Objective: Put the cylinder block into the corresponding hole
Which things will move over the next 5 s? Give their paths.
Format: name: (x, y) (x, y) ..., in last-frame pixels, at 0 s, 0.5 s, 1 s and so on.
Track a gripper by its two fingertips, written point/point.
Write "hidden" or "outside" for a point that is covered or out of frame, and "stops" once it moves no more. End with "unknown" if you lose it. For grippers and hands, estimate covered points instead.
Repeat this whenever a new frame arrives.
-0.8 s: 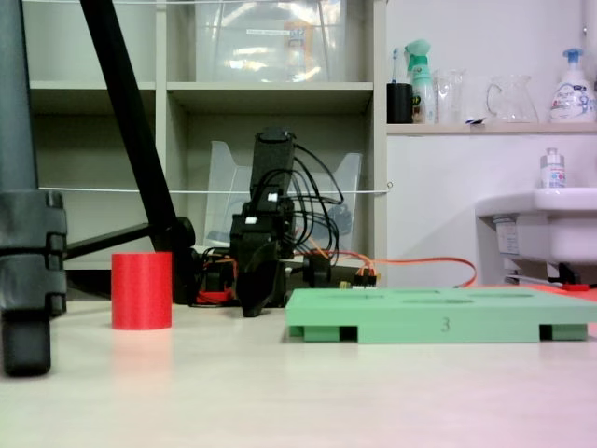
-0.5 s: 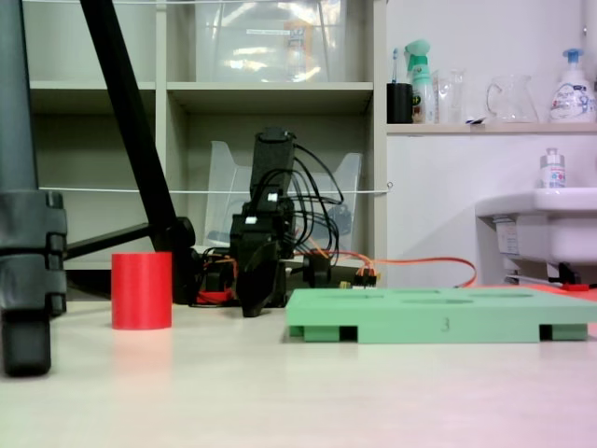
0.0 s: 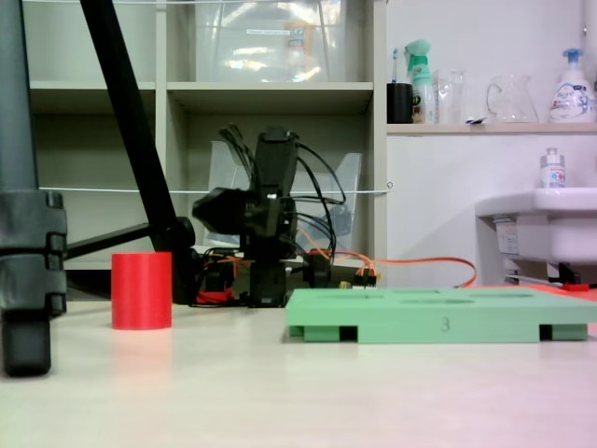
red cylinder block: (142, 290) (142, 290) (136, 291) (129, 291) (123, 291) (120, 291) (192, 233) (336, 193) (425, 211) (451, 220) (484, 215)
black robot gripper: (199, 209)/(194, 209) (171, 213)/(166, 213) (158, 232)/(135, 234) (145, 251)/(104, 256) (132, 271)/(73, 277) (129, 275)/(71, 278) (214, 223)/(148, 225) (370, 183)/(301, 188) (460, 200)/(399, 204) (485, 208)/(427, 213) (516, 203)/(465, 207)

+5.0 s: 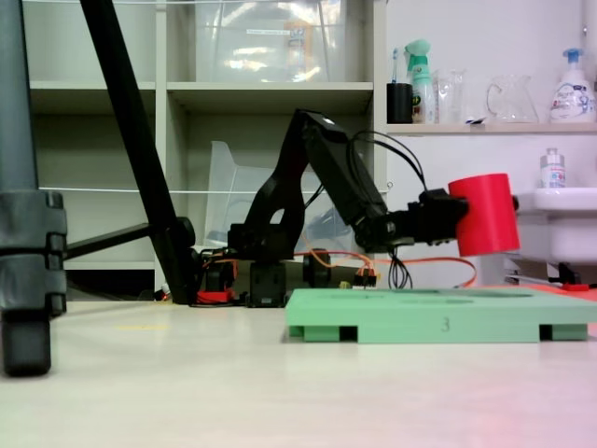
red cylinder block: (484, 215) (491, 229) (498, 243) (505, 257) (503, 259) (497, 274) (502, 273) (501, 280) (500, 286) stops
black robot gripper: (516, 203)/(465, 207) (523, 216)/(473, 221) (530, 230)/(481, 235) (536, 244)/(490, 248) (533, 245)/(487, 251) (526, 261)/(481, 265) (534, 259)/(487, 262) (514, 240)/(483, 243) (493, 222)/(478, 224) (434, 230)/(428, 231) (315, 278)/(309, 278)

